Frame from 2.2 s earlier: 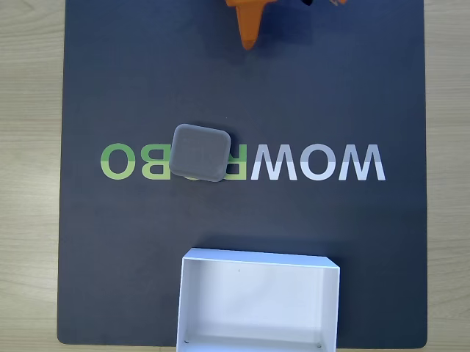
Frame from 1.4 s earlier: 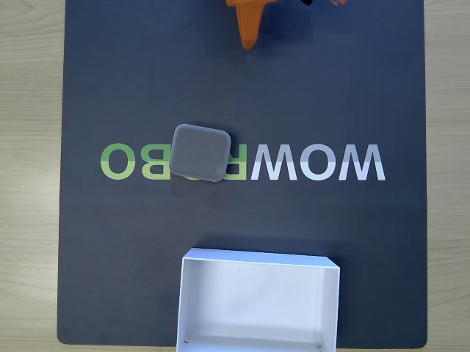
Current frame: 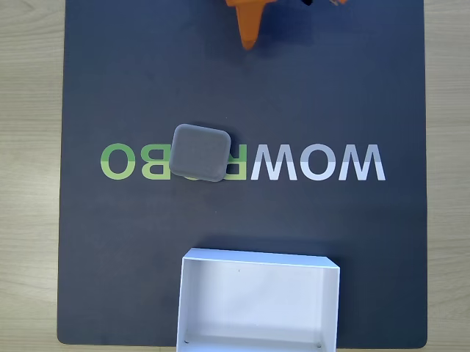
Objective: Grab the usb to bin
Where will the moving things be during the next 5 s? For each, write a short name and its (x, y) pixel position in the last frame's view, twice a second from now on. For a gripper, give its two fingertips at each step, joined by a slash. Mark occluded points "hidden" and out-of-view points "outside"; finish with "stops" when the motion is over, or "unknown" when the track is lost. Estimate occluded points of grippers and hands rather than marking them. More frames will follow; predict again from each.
gray rounded square case: (201, 153) (201, 153) (201, 153) (201, 153) (201, 153) (201, 153) (200, 155) (186, 175) (176, 219) (206, 266) (235, 314)
gripper: (249, 47)/(249, 47) (253, 65)/(253, 65) (205, 125)/(205, 125) (197, 104)/(197, 40) (202, 121)/(201, 56) (218, 127)/(212, 64) (220, 132)/(216, 95) (215, 159)/(210, 119) (218, 183)/(208, 143) (258, 239)/(241, 192) (260, 302)/(246, 260)

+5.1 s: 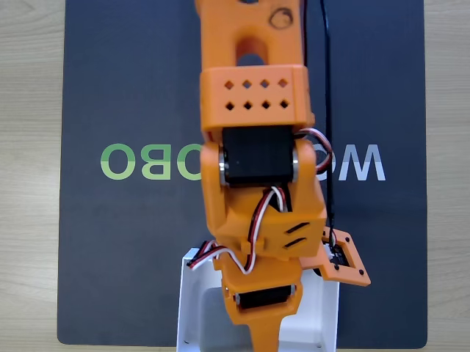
gray rounded square case: (241, 323) (257, 328) (258, 309) (276, 311) stops
gripper: (260, 306)/(246, 264) (273, 309)/(250, 271) (273, 283)/(250, 249) (269, 283)/(238, 235) (273, 308)/(238, 255) (248, 272)/(214, 217) (228, 140)/(215, 110) (239, 84)/(238, 83) (241, 48)/(241, 47) stops

